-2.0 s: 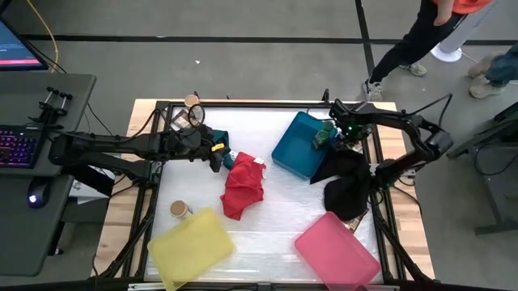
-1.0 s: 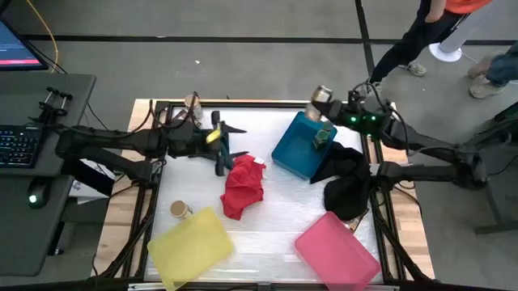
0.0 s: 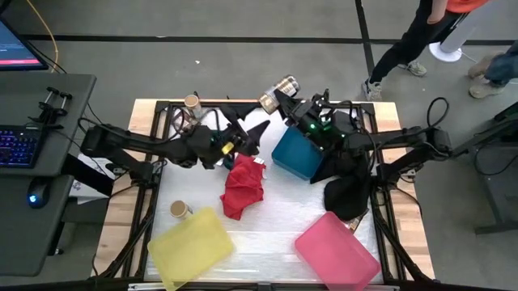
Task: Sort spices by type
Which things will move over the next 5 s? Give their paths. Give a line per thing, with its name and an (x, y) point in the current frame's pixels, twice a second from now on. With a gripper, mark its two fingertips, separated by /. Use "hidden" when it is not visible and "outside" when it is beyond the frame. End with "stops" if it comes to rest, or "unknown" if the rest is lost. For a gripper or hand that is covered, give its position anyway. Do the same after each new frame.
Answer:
spice jar with tan lid: (279, 94) (278, 94) (277, 96) (276, 97) (273, 106) (264, 125) (256, 143) (251, 154) hidden hidden hidden
robot's left gripper: (259, 100)/(268, 117) (257, 97)/(268, 115) (258, 94)/(270, 110) (264, 100)/(275, 117) (265, 100)/(275, 116) (264, 99)/(271, 111) (243, 93)/(253, 104) (229, 177)/(229, 192) (170, 244)/(167, 259) (172, 239)/(169, 256) (163, 240)/(159, 262)
robot's right gripper: (276, 92)/(273, 97) (275, 92)/(272, 97) (274, 95)/(271, 100) (274, 96)/(271, 101) (273, 96)/(271, 101) (274, 95)/(270, 102) (301, 76)/(299, 80) (321, 81)/(323, 81) (315, 88)/(322, 88) (316, 83)/(323, 84) (316, 83)/(323, 84)

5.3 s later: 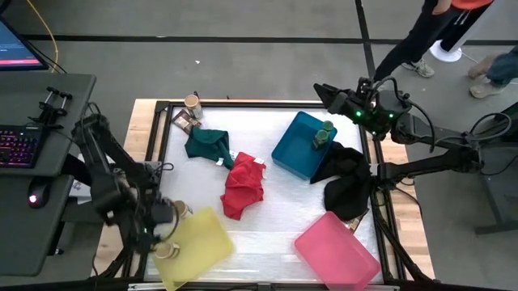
spice jar with tan lid: (181, 211) hidden hidden hidden hidden hidden (201, 215) (195, 228) hidden hidden hidden
robot's left gripper: (166, 218)/(165, 239) (182, 198)/(173, 217) (186, 199)/(174, 216) (184, 200)/(171, 215) (186, 201)/(173, 216) (187, 205)/(178, 217) (194, 183)/(189, 197) (193, 223)/(184, 236) (184, 233)/(177, 247) (180, 236)/(172, 250) (182, 234)/(173, 250)
robot's right gripper: (315, 84)/(323, 85) (312, 90)/(321, 89) (311, 92)/(320, 91) (311, 93)/(320, 93) (311, 93)/(320, 93) (311, 93)/(320, 93) (310, 95)/(320, 95) stops

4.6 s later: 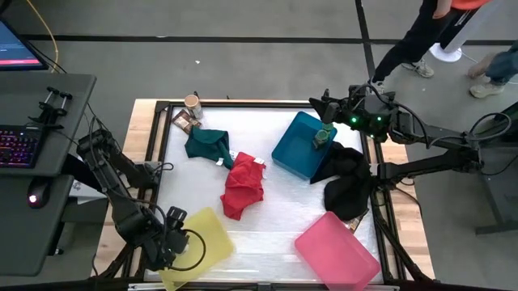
robot's left gripper: (180, 236)/(172, 250) (181, 233)/(172, 249) (182, 231)/(175, 247) (182, 231)/(176, 248) (185, 232)/(178, 249) (182, 234)/(174, 251) (181, 229)/(171, 250) (185, 227)/(175, 250) (188, 220)/(182, 244) (194, 217)/(195, 218) (187, 230)/(187, 230)

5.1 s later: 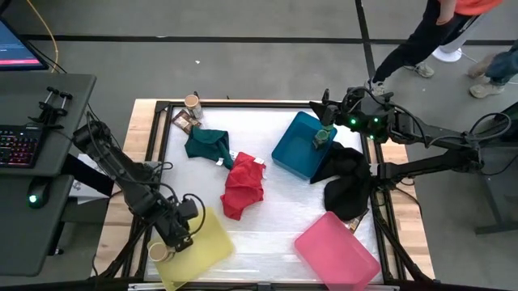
spice jar with tan lid: (193, 106) (193, 106) (193, 106) (193, 106) (193, 106) (193, 106) (193, 106) (193, 106) (194, 121) (197, 158) (199, 194)
robot's left gripper: (189, 229)/(189, 229) (184, 234)/(184, 234) (203, 160)/(203, 160) (188, 105)/(192, 107) (186, 102)/(199, 104) (182, 98)/(199, 101) (183, 96)/(199, 99) (186, 100)/(202, 103) (188, 101)/(199, 103) (202, 88)/(211, 93) (211, 170)/(213, 182)
robot's right gripper: (310, 103)/(322, 101) (310, 103)/(322, 101) (310, 101)/(322, 102) (302, 105)/(315, 106) (301, 104)/(312, 101) (305, 97)/(316, 95) (306, 94)/(318, 94) (307, 92)/(319, 93) (307, 93)/(318, 93) (307, 94)/(318, 92) (301, 110)/(309, 104)

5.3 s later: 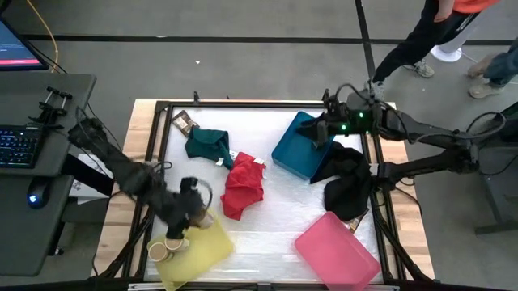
spice jar with tan lid: (201, 217) (198, 224) (195, 230) stops
robot's left gripper: (205, 206)/(202, 221) (197, 223)/(193, 237) (197, 221)/(191, 239) (205, 206)/(200, 226) (191, 124)/(206, 131) (179, 123)/(194, 116) (179, 130)/(192, 122) (184, 130)/(196, 122) (177, 131)/(190, 123) (175, 134)/(188, 126) (185, 127)/(186, 127)
robot's right gripper: (294, 129)/(301, 124) (293, 136)/(301, 130) (293, 136)/(301, 130) (293, 136)/(301, 130) (297, 112)/(308, 110) (294, 102)/(303, 98) (286, 101)/(295, 99) stops

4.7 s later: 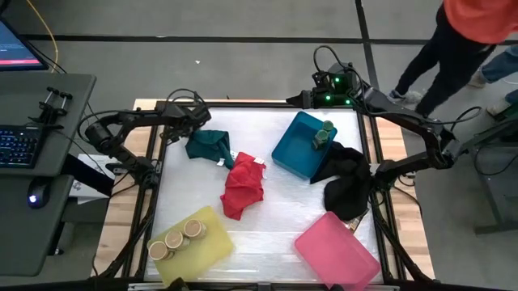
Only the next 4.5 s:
dark green cloth: (210, 146) (210, 146) (210, 146) (210, 146) (227, 151) (235, 161) (241, 171) (246, 181) stops
red cloth: (243, 185) (243, 185) (243, 185) (243, 185) (247, 194) (251, 205) (256, 216) (261, 228) stops
robot's left gripper: (177, 134)/(186, 129) (186, 127)/(186, 126) (188, 121)/(188, 121) (190, 128)/(190, 128) (215, 126)/(215, 126) (241, 143)/(241, 143) (253, 136)/(253, 136) (246, 135)/(253, 137) (239, 122)/(252, 126) (241, 140)/(256, 142)

